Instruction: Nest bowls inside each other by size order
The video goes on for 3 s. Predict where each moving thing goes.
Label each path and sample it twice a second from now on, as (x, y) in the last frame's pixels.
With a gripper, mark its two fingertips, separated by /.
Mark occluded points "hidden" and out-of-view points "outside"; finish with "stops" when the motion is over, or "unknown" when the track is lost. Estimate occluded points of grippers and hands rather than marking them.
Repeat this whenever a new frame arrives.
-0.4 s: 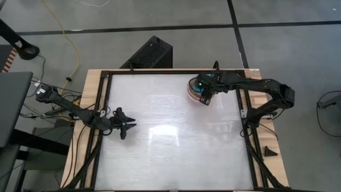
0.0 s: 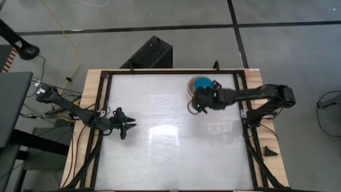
right gripper: (197, 98)/(193, 100) (193, 104)/(191, 106) (190, 111)/(190, 112) (202, 116)/(202, 117) (211, 118)/(211, 119) stops

